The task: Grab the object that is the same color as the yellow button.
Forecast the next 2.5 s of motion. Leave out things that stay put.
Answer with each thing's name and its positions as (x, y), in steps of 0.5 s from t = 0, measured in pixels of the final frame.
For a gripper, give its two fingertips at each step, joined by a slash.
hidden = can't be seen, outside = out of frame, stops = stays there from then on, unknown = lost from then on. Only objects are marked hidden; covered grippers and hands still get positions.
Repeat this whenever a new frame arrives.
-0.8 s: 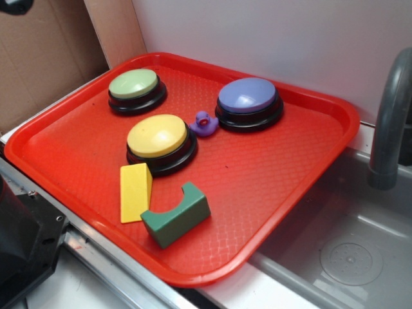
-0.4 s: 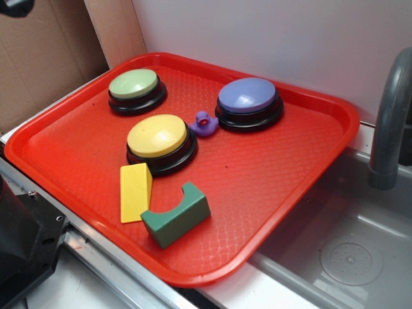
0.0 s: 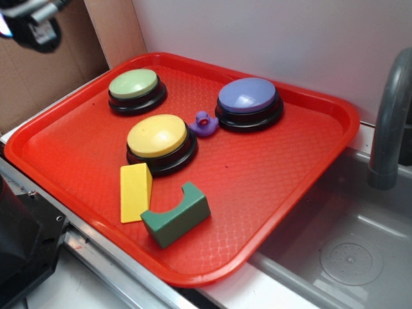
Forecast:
yellow wedge block: (136, 192) (136, 192) (136, 192) (136, 193) (133, 194) (120, 163)
robot's right gripper: (22, 40)/(53, 50) (82, 108)/(129, 112) (111, 154)/(162, 154) (124, 185)/(175, 183) (134, 191)/(174, 188) (124, 162)/(163, 164)

